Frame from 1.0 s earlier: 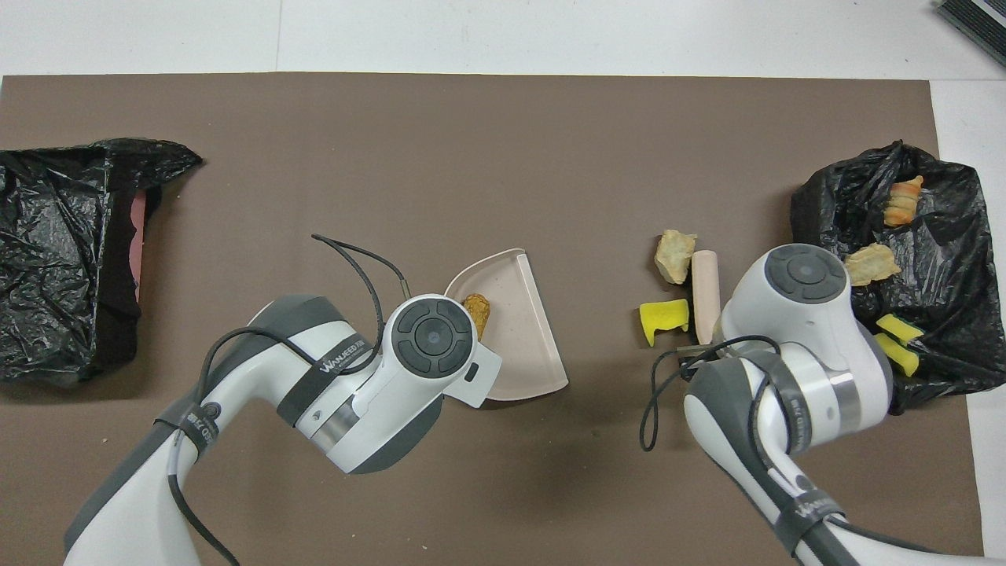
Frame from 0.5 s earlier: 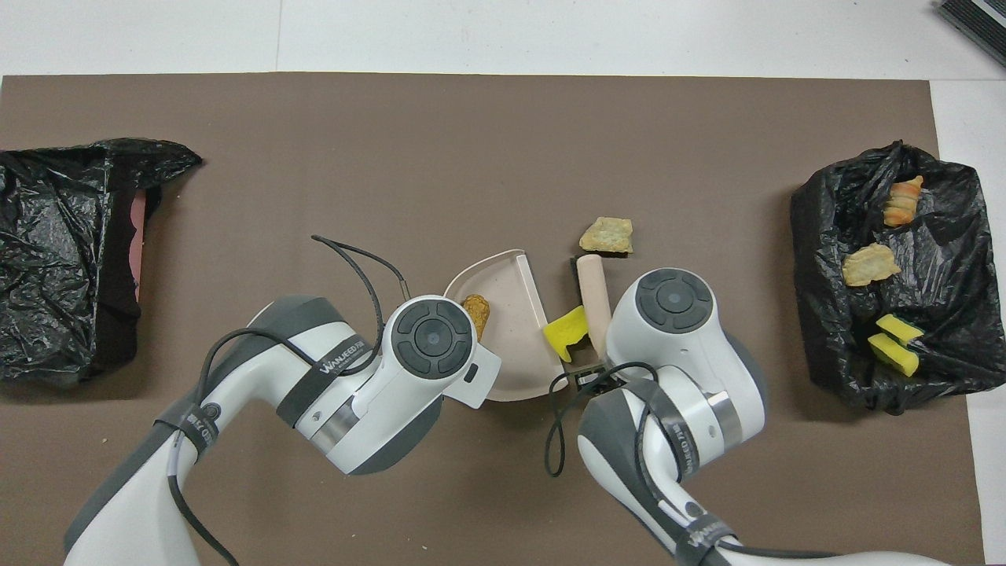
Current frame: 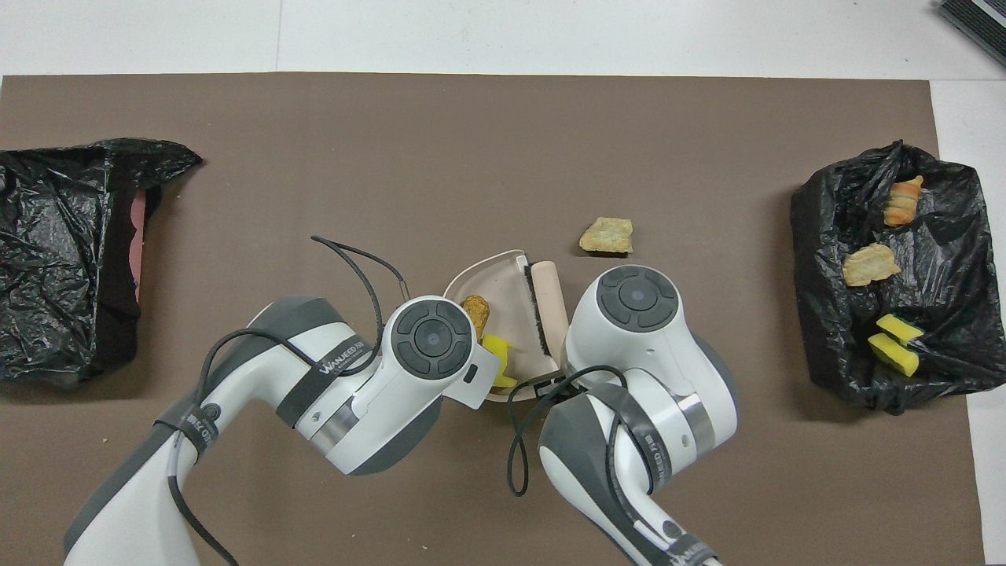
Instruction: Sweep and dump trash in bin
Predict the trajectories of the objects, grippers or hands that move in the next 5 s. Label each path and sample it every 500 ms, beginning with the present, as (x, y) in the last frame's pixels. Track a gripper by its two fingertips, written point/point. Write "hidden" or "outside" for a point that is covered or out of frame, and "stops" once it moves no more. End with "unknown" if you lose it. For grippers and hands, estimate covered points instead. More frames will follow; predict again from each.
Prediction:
beige dustpan: (484, 332) (484, 332) (484, 332) (484, 332) (481, 332) (459, 330) (382, 307) (218, 280) (52, 254) (0, 241) hidden
beige hand brush: (563, 357) (674, 286) (668, 257) (586, 303) (561, 327) (600, 325) hidden hidden (489, 467) hidden (487, 467)
yellow sponge scrap: (497, 360) (497, 360) (497, 360) (497, 360) (495, 360) (472, 360) (387, 338) (219, 317) (49, 295) hidden hidden
pale bread chunk: (607, 236) (607, 236) (607, 236) (515, 284) (491, 295) (480, 297) (409, 269) (239, 245) (68, 221) (0, 217) hidden
golden brown nugget: (473, 316) (473, 316) (473, 316) (473, 316) (465, 319) (448, 316) (366, 291) (194, 268) (21, 244) hidden hidden
robot's left gripper: (419, 364)/(414, 345) (419, 364)/(413, 345) (419, 364)/(413, 346) (418, 365)/(412, 346) (417, 364)/(411, 346) (392, 350)/(389, 330) (306, 320)/(305, 299) (147, 303)/(144, 280) outside outside outside
robot's right gripper: (580, 396)/(564, 400) (696, 315)/(680, 320) (694, 279)/(679, 285) (611, 326)/(598, 335) (590, 353)/(577, 362) (634, 361)/(619, 370) (560, 427)/(543, 431) (505, 500)/(488, 502) (510, 503)/(469, 504) (535, 450)/(468, 449) (632, 364)/(561, 377)

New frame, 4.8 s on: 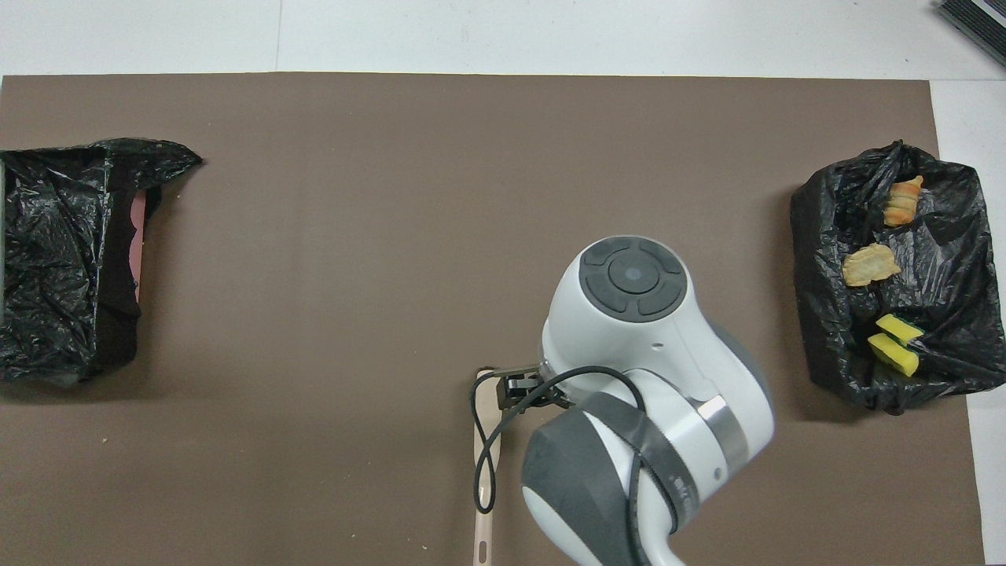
beige dustpan: hidden hidden hidden (0, 275) (96, 224) (283, 212) (391, 217) (462, 217) (494, 229) stops
yellow sponge scrap: hidden (22, 296) (6, 316) (3, 319) (3, 319) (3, 319) (3, 319) (3, 319) (3, 319) (3, 319) hidden
robot's left gripper: outside outside outside outside outside (237, 281)/(216, 271) (391, 268)/(371, 267) (473, 268)/(453, 269) (507, 276)/(488, 277) (513, 269)/(463, 273) (396, 258)/(327, 253)
robot's right gripper: (592, 398)/(523, 404) (695, 319)/(620, 337) (793, 288)/(713, 299) (884, 253)/(796, 259) (970, 250)/(876, 251) (962, 252)/(869, 251) (961, 259)/(868, 258) (956, 267)/(870, 260) stops

